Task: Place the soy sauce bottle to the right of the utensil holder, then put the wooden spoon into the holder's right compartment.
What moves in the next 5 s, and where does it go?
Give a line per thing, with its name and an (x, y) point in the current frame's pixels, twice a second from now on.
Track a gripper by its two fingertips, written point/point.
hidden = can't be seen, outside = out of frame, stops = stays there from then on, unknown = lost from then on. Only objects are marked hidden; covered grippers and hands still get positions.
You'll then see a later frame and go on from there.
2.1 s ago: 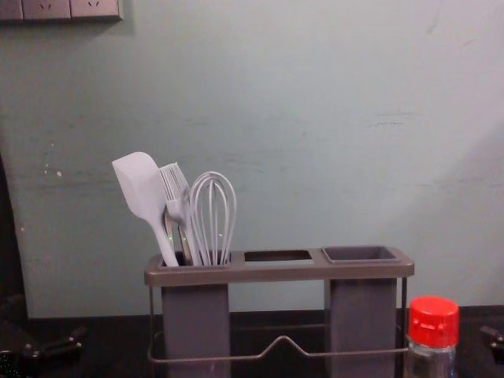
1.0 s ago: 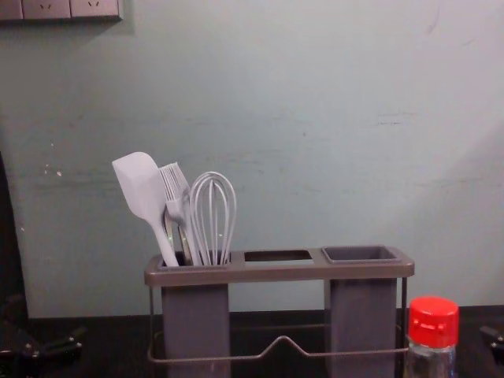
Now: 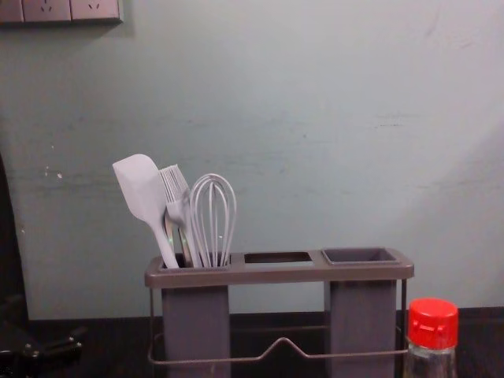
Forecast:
soy sauce bottle with red cap: (432, 364) (432, 364) (432, 364) (432, 364) (436, 362) (459, 351) (496, 335) (484, 322) (466, 317) (450, 315) (445, 316)
robot's right gripper: outside outside outside/(454, 333) (384, 360)/(433, 316) (381, 341)/(410, 318) (412, 320)/(431, 305) (460, 284)/(479, 274) (452, 260)/(471, 253) (434, 255)/(452, 249) (419, 259)/(437, 253) (411, 259)/(440, 249)

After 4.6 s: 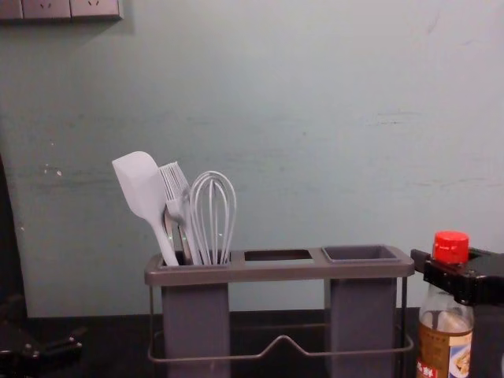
robot's right gripper: (416, 260)/(434, 254) (414, 252)/(450, 239) (429, 239)/(480, 218) (448, 317)/(495, 276) outside/(460, 342) outside outside outside outside outside outside

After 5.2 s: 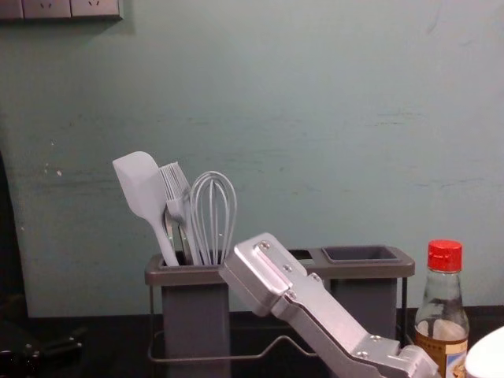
wooden spoon: hidden hidden hidden (350, 349) (403, 263) (395, 187) (360, 162) (338, 150) (336, 143) (336, 154) (338, 177)
robot's right gripper: outside outside outside (274, 323)/(321, 292) (314, 198)/(363, 183) (325, 112)/(377, 104) (302, 91)/(355, 84) (286, 83)/(339, 74) (289, 76)/(342, 66) (289, 89)/(342, 77) (290, 113)/(342, 100)

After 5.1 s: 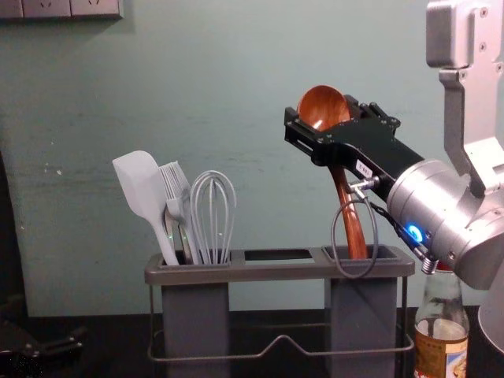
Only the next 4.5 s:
wooden spoon: (339, 181) (344, 200) (345, 213) (358, 249) (363, 257) (366, 257) stops
robot's right gripper: (290, 116)/(342, 103) (294, 137)/(345, 123) (295, 151)/(346, 136) (296, 163)/(356, 146) (308, 170)/(369, 154) (362, 186)/(428, 168) (431, 271)/(495, 246) (490, 354)/outside (490, 322)/outside (473, 312)/outside

